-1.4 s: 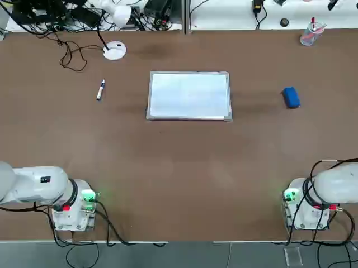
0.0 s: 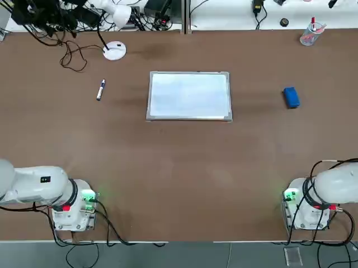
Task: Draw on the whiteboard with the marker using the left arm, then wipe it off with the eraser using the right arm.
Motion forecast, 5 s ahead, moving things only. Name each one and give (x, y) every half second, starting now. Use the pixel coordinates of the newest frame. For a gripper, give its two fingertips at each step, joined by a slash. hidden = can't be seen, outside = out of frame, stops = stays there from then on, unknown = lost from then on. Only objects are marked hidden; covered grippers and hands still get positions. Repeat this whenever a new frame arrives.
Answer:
white marker with blue end: (101, 90) (101, 90) (101, 90) (101, 90) (101, 90) (101, 90) (101, 90) (101, 90) (104, 88) (108, 86) (113, 83)
left gripper: (75, 35)/(58, 30) (82, 48)/(64, 44) (89, 62)/(69, 59) (91, 73)/(72, 70) (98, 82)/(79, 80) (102, 88)/(86, 87) (104, 90)/(90, 90) (104, 92)/(96, 92) (107, 90)/(101, 90) (111, 87)/(106, 87) (115, 84)/(110, 84)
right gripper: (330, 7)/(357, 5) (330, 7)/(357, 5) (330, 8)/(357, 5) (328, 9)/(357, 6) (325, 10)/(354, 8) (322, 11)/(351, 10) stops

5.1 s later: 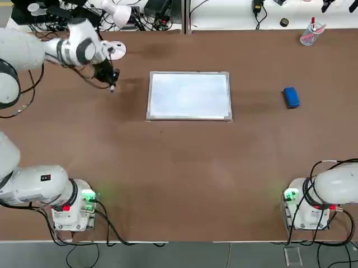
white marker with blue end: (114, 83) (135, 75) (157, 68) (175, 74) (194, 80) (200, 85) (200, 90) (200, 91) (199, 88) (194, 87) (190, 86)
left gripper: (116, 84)/(111, 84) (137, 75)/(133, 76) (158, 66)/(155, 69) (177, 72)/(174, 76) (195, 78)/(194, 82) (200, 82)/(199, 87) (202, 86)/(200, 90) (202, 87)/(200, 91) (200, 84)/(199, 89) (196, 83)/(194, 88) (191, 83)/(190, 87)

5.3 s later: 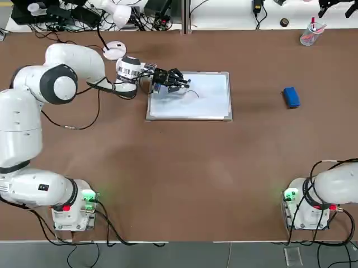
white marker with blue end: (187, 86) (183, 83) (180, 80) (178, 75) (173, 66) (149, 62) (125, 58) (115, 65) (108, 75) (101, 85) (102, 88)
left gripper: (189, 82)/(187, 87) (185, 79)/(184, 84) (182, 76)/(181, 81) (181, 71)/(180, 75) (176, 65)/(172, 68) (152, 61)/(147, 63) (128, 58)/(122, 58) (118, 65)/(112, 66) (111, 76)/(106, 76) (104, 86)/(99, 86) (105, 89)/(100, 89)
right gripper: (320, 17)/(347, 17) (320, 17)/(347, 17) (320, 17)/(347, 17) (319, 19)/(346, 19) (321, 21)/(346, 19) (318, 32)/(342, 28) (316, 42)/(337, 37) (311, 53)/(330, 49) (304, 64)/(322, 61) (297, 75)/(314, 73) (291, 83)/(307, 80)

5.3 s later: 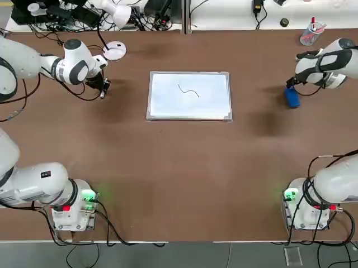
left gripper: (107, 90)/(102, 90) (108, 91)/(100, 90) (110, 90)/(96, 88) (112, 88)/(95, 86) (114, 88)/(97, 86) (114, 89)/(97, 87) (109, 78)/(91, 76) (98, 54)/(77, 50) (82, 25)/(58, 23) (69, 15)/(45, 14) (60, 14)/(37, 14)
right gripper: (288, 87)/(304, 84) (294, 89)/(309, 86) (291, 90)/(307, 87) (289, 91)/(306, 88) (288, 91)/(305, 90) (286, 93)/(303, 92) (284, 94)/(301, 93) (285, 93)/(301, 92) (286, 94)/(299, 92) (288, 94)/(298, 92) (282, 92)/(292, 91)

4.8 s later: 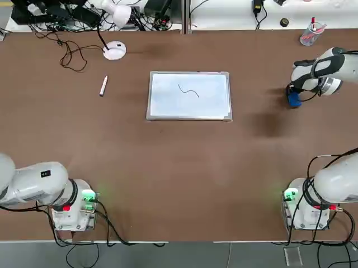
blue eraser: (293, 97) (279, 93) (254, 82) (231, 77) (215, 83) (205, 90) (202, 95) (201, 97) (198, 97) (194, 96) (192, 95)
left gripper: (63, 13)/(39, 13) (57, 14)/(35, 14) (55, 16)/(34, 15) (55, 17)/(34, 16) (55, 17)/(34, 16) stops
right gripper: (288, 94)/(298, 92) (274, 89)/(284, 88) (249, 78)/(260, 78) (226, 71)/(238, 73) (210, 78)/(221, 79) (200, 85)/(211, 87) (197, 90)/(209, 92) (196, 92)/(207, 94) (194, 92)/(204, 94) (190, 90)/(200, 94) (188, 90)/(198, 93)

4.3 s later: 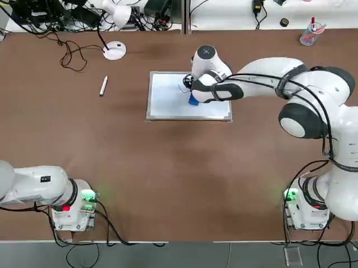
blue eraser: (195, 96) (193, 95) (190, 95) (188, 94) (186, 94) (183, 93) (181, 93) (181, 93) (180, 92) (176, 88) (176, 85)
right gripper: (191, 90)/(201, 94) (189, 90)/(199, 93) (187, 89)/(197, 93) (184, 89)/(194, 92) (182, 88)/(192, 92) (180, 88)/(189, 91) (178, 87)/(187, 91) (178, 87)/(187, 91) (177, 86)/(186, 90) (173, 82)/(182, 86) (173, 79)/(182, 83)

